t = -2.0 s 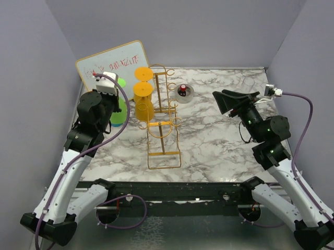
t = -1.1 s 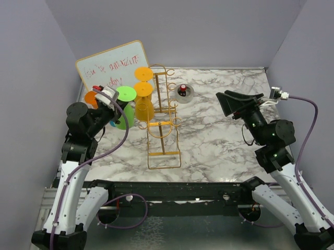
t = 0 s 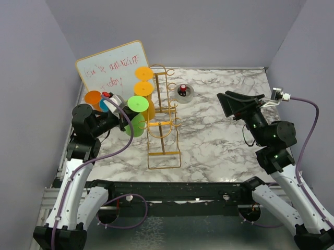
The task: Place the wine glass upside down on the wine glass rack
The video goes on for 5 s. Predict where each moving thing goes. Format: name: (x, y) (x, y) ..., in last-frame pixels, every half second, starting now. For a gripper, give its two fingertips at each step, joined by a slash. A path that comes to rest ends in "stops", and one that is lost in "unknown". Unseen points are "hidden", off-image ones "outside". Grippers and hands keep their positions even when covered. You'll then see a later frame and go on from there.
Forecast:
green wine glass: (136, 118) (139, 120) (146, 119) stops
blue wine glass: (112, 109) (112, 109) (112, 109) (112, 109) (112, 109) (112, 109) (112, 109) (113, 106) (96, 72) (112, 56) (139, 47)
robot's left gripper: (140, 110)/(140, 110) (143, 113)/(143, 113) (138, 110)/(144, 119) (119, 111)/(134, 120) (102, 114)/(119, 114) (110, 97)/(118, 96) (114, 101)/(120, 100) (119, 98)/(119, 98) (97, 63)/(97, 63) (104, 47)/(104, 47) (130, 39)/(130, 39)
robot's right gripper: (220, 93)/(227, 90) (220, 93)/(227, 91) (220, 94)/(227, 92) (219, 97)/(226, 95) (219, 101)/(227, 105) (221, 109)/(228, 114) (220, 110)/(227, 115) (218, 108)/(226, 113) (218, 108)/(226, 111) (212, 96)/(217, 97) (192, 83)/(193, 83)

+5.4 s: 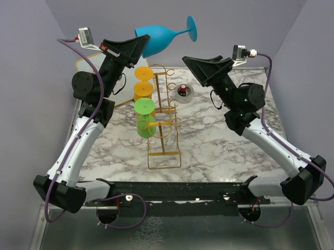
blue wine glass: (162, 38) (164, 42) (166, 45) (167, 48) (173, 43) (183, 43) (197, 53) (198, 67) (188, 78) (182, 83) (178, 85)
robot's left gripper: (147, 34)/(147, 34) (153, 44)/(153, 44) (151, 48)/(151, 48) (152, 50)/(152, 50) (150, 56)/(152, 61) (123, 63)/(142, 66) (97, 83)/(120, 80) (100, 88)/(123, 84) (101, 90)/(124, 86) (104, 91)/(126, 87) (106, 92)/(128, 88)
robot's right gripper: (185, 59)/(183, 57) (186, 46)/(184, 46) (182, 37)/(181, 38) (180, 36)/(180, 36) (183, 36)/(183, 36) (193, 26)/(193, 26) (202, 41)/(203, 41) (196, 59)/(196, 58) (184, 69)/(184, 69) (178, 73)/(178, 72) (174, 77)/(174, 77)

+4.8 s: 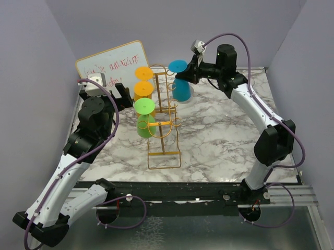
blue wine glass: (180, 84) (176, 88) (171, 86) stops
clear wine glass: hidden hidden hidden hidden (92, 118) (92, 118) (92, 118) (91, 115) (90, 102) (96, 84) (114, 67)
robot's left gripper: (106, 92)/(127, 88) (106, 92)/(128, 89) (106, 91)/(128, 88) (105, 75)/(128, 72) (84, 85)/(102, 79) (90, 104)/(96, 101) (89, 107)/(97, 104) (95, 109)/(95, 109) (95, 98)/(95, 98) (95, 81)/(95, 81) (111, 68)/(111, 68)
robot's right gripper: (175, 75)/(176, 75) (171, 80)/(171, 79) (170, 83)/(172, 77) (179, 93)/(185, 83) (198, 92)/(210, 88) (204, 106)/(216, 105) (205, 111)/(216, 110) (203, 112)/(215, 111) (203, 107)/(214, 106) (203, 103)/(214, 103) (203, 98)/(213, 99)

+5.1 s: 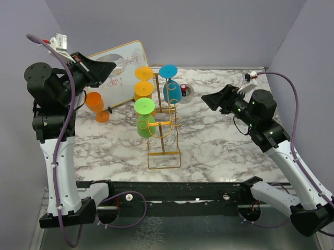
clear wine glass: (118, 64) (157, 56) (190, 60) (205, 66) (207, 67) (208, 68) (209, 70) (209, 74) (213, 77) (205, 83) (188, 93)
robot's left gripper: (114, 62)/(114, 62) (137, 51)/(137, 51) (185, 59)/(185, 59) (197, 73)/(197, 73) (196, 73)/(196, 73) (197, 76)/(197, 76) (199, 79)/(199, 79) (186, 80)/(193, 89) (159, 71)/(176, 82) (124, 82)/(147, 85) (102, 89)/(127, 87)
robot's right gripper: (203, 96)/(212, 98) (201, 92)/(208, 94) (205, 86)/(206, 89) (219, 72)/(215, 75) (221, 63)/(218, 66) (216, 62)/(214, 64) (213, 61)/(212, 62) (216, 65)/(216, 65) (223, 64)/(224, 64) (197, 78)/(198, 78) (183, 87)/(183, 86)

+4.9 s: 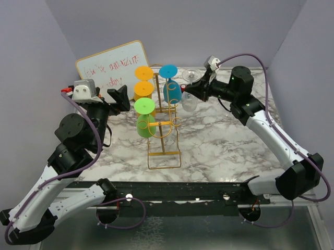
clear wine glass: (190, 93) (183, 94) (180, 95) (178, 96) (177, 96) (176, 95) (176, 95) (175, 95) (173, 96) stops
robot's left gripper: (102, 87)/(126, 86) (104, 91)/(128, 90) (104, 92)/(129, 91) (105, 92)/(129, 92) (105, 93)/(130, 92) (106, 93)/(130, 92) (107, 93)/(131, 92) (108, 93)/(132, 92) (109, 93)/(133, 93) (113, 92)/(137, 92) (107, 70)/(131, 67)
robot's right gripper: (186, 87)/(186, 87) (178, 89)/(178, 88) (174, 93)/(174, 92) (171, 94)/(171, 93) (170, 94)/(171, 93) (170, 93)/(170, 91) (170, 93)/(170, 91) (170, 93)/(171, 91) (170, 96)/(172, 92) (173, 100)/(178, 90) (186, 102)/(195, 94)

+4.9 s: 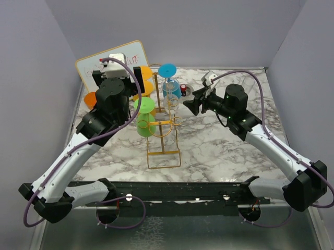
orange wine glass: (97, 106) (97, 106) (97, 106) (97, 106) (96, 108) (91, 91) (95, 53) (146, 41) (185, 52) (210, 68) (208, 64)
robot's left gripper: (112, 76)/(136, 74) (88, 69)/(106, 64) (91, 97)/(100, 94) (99, 99)/(102, 97) (98, 98)/(98, 98) (89, 80)/(89, 80) (90, 47)/(90, 47) (126, 36)/(126, 36) (179, 50)/(179, 50) (198, 71)/(198, 71) (194, 71)/(194, 71)
robot's right gripper: (183, 102)/(192, 93) (196, 100)/(207, 96) (194, 105)/(205, 102) (194, 109)/(203, 107) (192, 112)/(202, 110) (194, 110)/(203, 110) (197, 108)/(205, 108) (201, 100)/(209, 100) (201, 95)/(206, 91) (217, 85)/(215, 83) (227, 75)/(224, 77)

